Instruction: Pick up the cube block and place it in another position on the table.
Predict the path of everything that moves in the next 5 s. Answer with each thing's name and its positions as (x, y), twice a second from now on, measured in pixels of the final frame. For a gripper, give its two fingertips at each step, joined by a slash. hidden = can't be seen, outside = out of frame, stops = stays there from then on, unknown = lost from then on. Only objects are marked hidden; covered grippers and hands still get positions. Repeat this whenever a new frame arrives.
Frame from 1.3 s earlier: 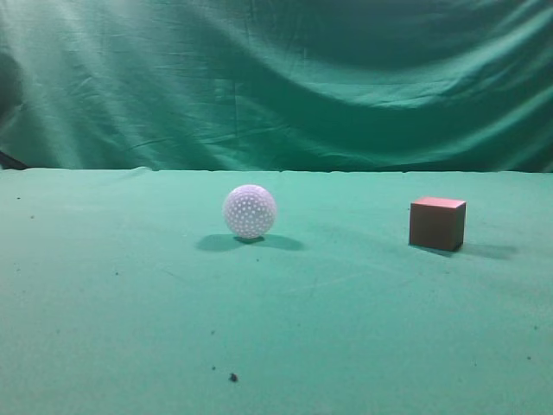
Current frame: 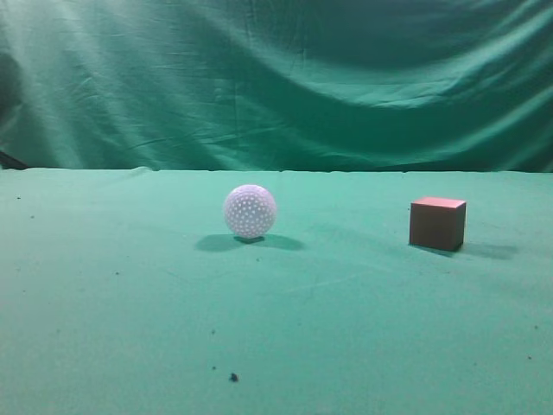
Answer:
red cube: (437, 224) (437, 224) (437, 224) (437, 224) (437, 224) (432, 184) (420, 142) (419, 180) (420, 190) stops
black robot gripper: outside outside outside outside (407, 225)/(491, 222) (402, 190)/(466, 184) (394, 153)/(433, 144) (396, 184)/(437, 180) outside outside outside

